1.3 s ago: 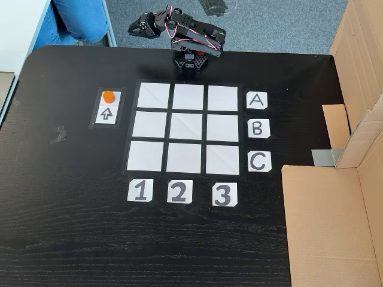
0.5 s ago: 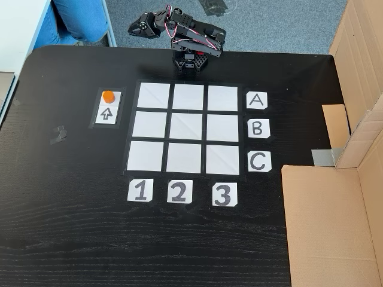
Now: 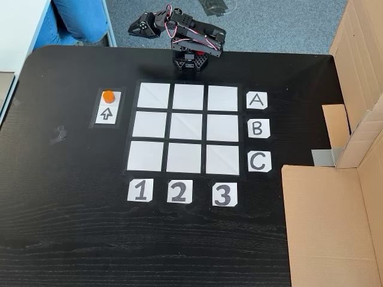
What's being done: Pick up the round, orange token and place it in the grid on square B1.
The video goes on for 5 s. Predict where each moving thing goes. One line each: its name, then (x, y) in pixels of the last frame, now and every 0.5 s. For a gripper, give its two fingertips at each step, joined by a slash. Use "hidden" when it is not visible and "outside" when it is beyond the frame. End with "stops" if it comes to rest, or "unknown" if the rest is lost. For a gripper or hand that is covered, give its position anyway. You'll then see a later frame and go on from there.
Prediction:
gripper: (128, 33)/(128, 33) (128, 33)/(128, 33) (127, 35)/(127, 34) (124, 39)/(124, 39) (122, 52)/(121, 50) (122, 65)/(110, 52) (118, 78)/(103, 63) (118, 88)/(106, 71) (118, 92)/(108, 74) (118, 98)/(109, 79) (117, 101)/(114, 95)

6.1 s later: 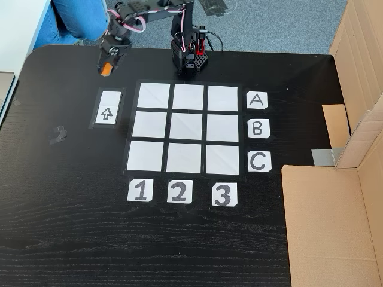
round orange token: (106, 69) (133, 79) (142, 98) (145, 110) (147, 113) stops
gripper: (114, 75)/(109, 71) (145, 84)/(139, 81) (152, 101)/(146, 98) (153, 114)/(148, 111) (157, 115)/(152, 112) (158, 115)/(152, 112) (159, 113)/(140, 102) (129, 88)/(115, 72) (106, 18)/(107, 13) (127, 26)/(127, 26) (128, 33)/(128, 33)

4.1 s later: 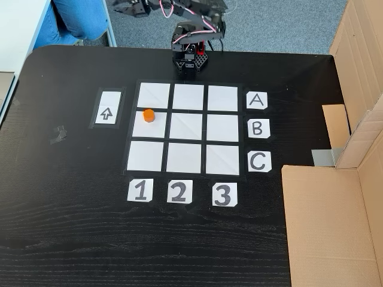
gripper: (111, 11)/(112, 10) (128, 30)/(128, 30) (128, 32)/(128, 32) (127, 31)/(127, 31) (128, 33)/(128, 33) stops

